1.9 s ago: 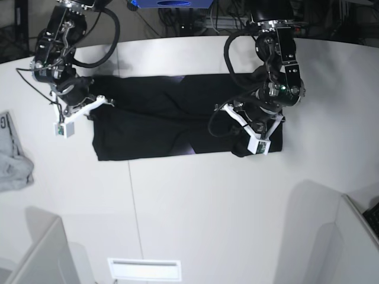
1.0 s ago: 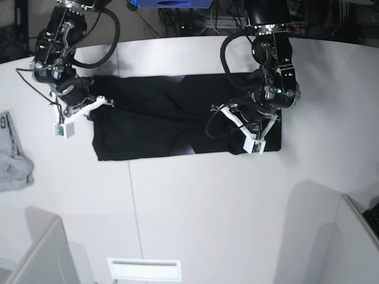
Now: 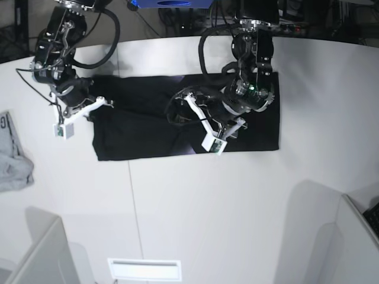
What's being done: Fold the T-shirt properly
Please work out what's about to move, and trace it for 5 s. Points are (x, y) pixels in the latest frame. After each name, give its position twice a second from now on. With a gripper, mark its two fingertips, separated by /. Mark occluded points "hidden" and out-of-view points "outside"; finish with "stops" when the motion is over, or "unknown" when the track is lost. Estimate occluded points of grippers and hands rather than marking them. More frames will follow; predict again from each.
black T-shirt with sun print: (186, 115) (186, 115) (186, 115) (186, 115) (185, 116) (182, 120) (196, 122) (211, 122) (221, 123) (226, 123) (228, 123)
robot's left gripper: (201, 132)/(176, 122) (300, 117)/(300, 117) (311, 103)/(311, 103) (285, 119)/(285, 119) (275, 139)/(275, 139) (273, 145)/(273, 145) (283, 134)/(283, 134) (283, 130)/(282, 130) (275, 125)/(275, 125) (275, 121)/(275, 121) (261, 121)/(261, 121)
robot's right gripper: (96, 124)/(96, 124) (96, 138)/(77, 129) (96, 131)/(77, 126) (119, 122)/(99, 120) (123, 126)/(110, 124) (109, 130)/(107, 130) (143, 141)/(141, 141) (186, 135)/(184, 135) (213, 141)/(211, 141) (236, 134)/(234, 134) (242, 135)/(240, 135)

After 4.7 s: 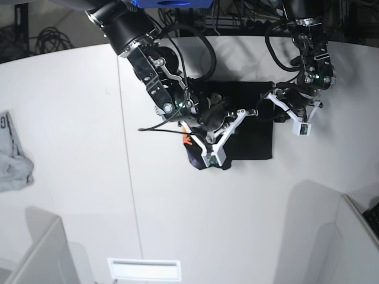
robot's left gripper: (275, 120)/(275, 120) (257, 121)/(257, 121) (262, 121)/(262, 121) (273, 121)/(273, 121) (355, 84)/(355, 84) (359, 82)/(358, 82) (356, 80)/(356, 80) (354, 81)/(354, 81) (329, 106)/(308, 105) (300, 130)/(274, 135) (275, 131)/(250, 136)
robot's right gripper: (238, 133)/(236, 134) (242, 139)/(240, 140) (247, 139)/(245, 139) (239, 144)/(237, 144) (246, 141)/(226, 139) (271, 134)/(249, 137) (313, 117)/(293, 131) (244, 147)/(244, 147) (178, 149)/(178, 149) (175, 137)/(175, 137) (167, 135)/(167, 135)

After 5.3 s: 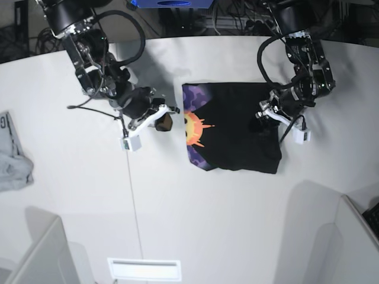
black T-shirt with sun print: (232, 127) (220, 114) (205, 105) (200, 108) (195, 111) (190, 114) stops
robot's left gripper: (265, 128)/(253, 131) (245, 123)/(242, 123) (219, 124)/(217, 122) (197, 126)/(196, 123) (196, 127)/(197, 123) (186, 136)/(185, 133) (186, 136)/(185, 132) (190, 150)/(188, 132) (175, 200)/(170, 167) (234, 148)/(234, 148) (262, 94)/(262, 94)
robot's right gripper: (166, 134)/(166, 134) (114, 127)/(114, 127) (84, 107)/(84, 107) (81, 88)/(81, 88) (85, 87)/(85, 87) (84, 93)/(84, 93) (82, 96)/(82, 96) (83, 94)/(83, 94) (78, 95)/(78, 95) (73, 97)/(73, 97) (57, 78)/(56, 78)

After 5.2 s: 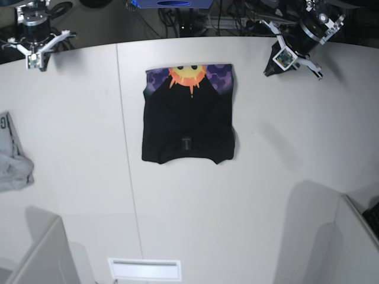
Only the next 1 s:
robot's left gripper: (266, 75)/(266, 75) outside outside
robot's right gripper: (43, 73)/(43, 73) (47, 12)/(47, 12) outside

